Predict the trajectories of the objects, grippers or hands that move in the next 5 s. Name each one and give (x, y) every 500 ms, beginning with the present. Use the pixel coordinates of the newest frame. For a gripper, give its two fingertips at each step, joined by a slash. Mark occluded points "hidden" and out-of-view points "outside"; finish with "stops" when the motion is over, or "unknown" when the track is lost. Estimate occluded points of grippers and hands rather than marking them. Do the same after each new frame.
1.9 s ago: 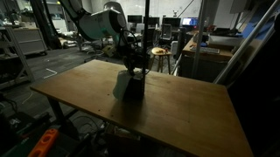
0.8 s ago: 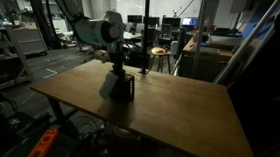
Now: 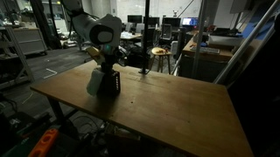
gripper: (106, 80)/(106, 80) (115, 76)/(111, 71) (121, 68)/(113, 60) (111, 70)/(105, 62) (99, 72)/(94, 62) (101, 77)/(93, 67) (98, 81)/(89, 72) (100, 82)/(89, 75) (101, 86)/(89, 80) (96, 86)/(91, 83) (94, 86)/(93, 85)

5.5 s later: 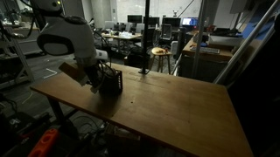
white cloth: (100, 80) (101, 78) (103, 76) (104, 73) (103, 69) (102, 67) (103, 68) (104, 68) (105, 69) (105, 71) (105, 73)
gripper: (95, 87)/(95, 87) (99, 85)/(98, 85) (102, 81)/(101, 81) (104, 71)/(103, 71) (102, 63)/(101, 63) (100, 61)/(100, 61) (102, 62)/(102, 62) (107, 64)/(106, 63) (109, 66)/(109, 66) (111, 72)/(110, 71) (111, 78)/(111, 78)

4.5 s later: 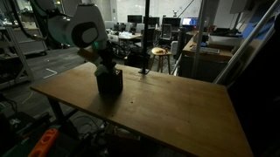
white cloth: (105, 72) (105, 73) (105, 73) (108, 68) (108, 67) (107, 68) (105, 69) (110, 70) (114, 69) (116, 68) (116, 67)
gripper: (111, 72)/(110, 72) (111, 78)/(111, 78) (112, 78)/(111, 78) (114, 66)/(114, 66) (114, 59)/(113, 58) (110, 60)/(109, 60) (108, 64)/(107, 63) (116, 67)/(115, 67) (123, 67)/(123, 66) (124, 66)/(124, 65) (123, 63)/(123, 63)

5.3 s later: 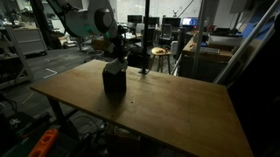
white cloth: (116, 67) (114, 68) (113, 70) (111, 71) (110, 71) (109, 71) (110, 71) (112, 70) stops
gripper: (123, 63)/(122, 62) (119, 65)/(119, 65) (116, 69)/(116, 69) (116, 72)/(115, 72) (113, 75)/(112, 75) (114, 75)/(111, 74) (119, 75)/(110, 73) (121, 74)/(111, 72) (118, 68)/(112, 66) (113, 64)/(112, 64) (110, 65)/(110, 65)

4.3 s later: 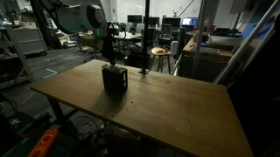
gripper: (114, 65)/(112, 64) (111, 65)/(111, 65) (110, 65)/(109, 65) (108, 61)/(108, 60) (102, 59)/(102, 59) (104, 61)/(98, 60) (108, 62)/(98, 60) (113, 65)/(103, 63) (113, 67)/(106, 65) (111, 66)/(109, 66) (112, 68)/(111, 68)

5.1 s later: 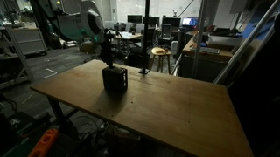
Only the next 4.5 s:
gripper: (112, 69)/(111, 68) (113, 73)/(112, 73) (112, 75)/(111, 75) (113, 76)/(111, 75) (118, 75)/(110, 74) (118, 72)/(111, 71) (115, 69)/(113, 68) stops

